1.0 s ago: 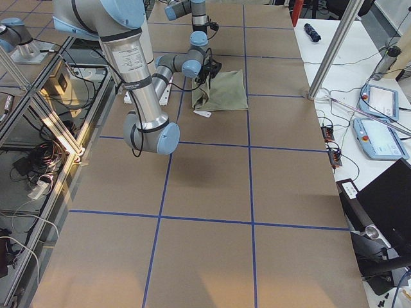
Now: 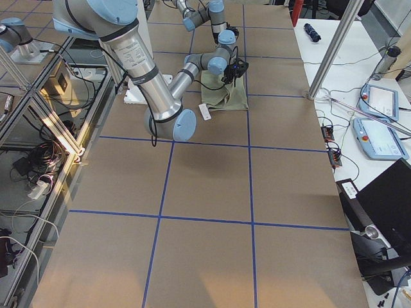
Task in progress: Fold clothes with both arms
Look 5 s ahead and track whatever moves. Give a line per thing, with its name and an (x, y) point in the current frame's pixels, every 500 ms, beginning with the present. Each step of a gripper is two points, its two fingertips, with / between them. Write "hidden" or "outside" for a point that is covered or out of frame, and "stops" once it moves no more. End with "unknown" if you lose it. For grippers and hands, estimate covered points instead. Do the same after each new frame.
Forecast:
robot's left gripper: (223, 63)/(223, 63) (241, 59)/(247, 61) (248, 50)/(254, 54) (250, 40)/(254, 44) (250, 36)/(254, 41) (250, 36)/(254, 40) (253, 31)/(257, 36) (258, 10)/(257, 16) outside outside outside
robot's right gripper: (231, 84)/(230, 84) (240, 89)/(235, 94) (245, 82)/(236, 92) (231, 77)/(227, 88) (233, 86)/(233, 95) (248, 95)/(249, 104) (262, 93)/(263, 103) (273, 113)/(279, 125) (262, 162)/(272, 179) (240, 188)/(247, 209) (235, 195)/(241, 217)

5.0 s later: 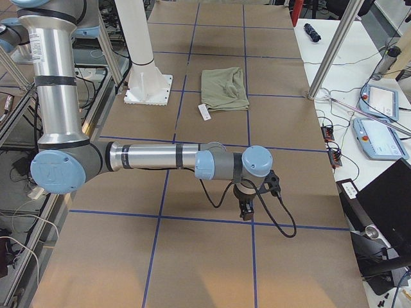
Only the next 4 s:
robot's right gripper: (235, 195)/(241, 217) (235, 196)/(239, 219) (231, 198)/(234, 220) (229, 196)/(230, 219) stops

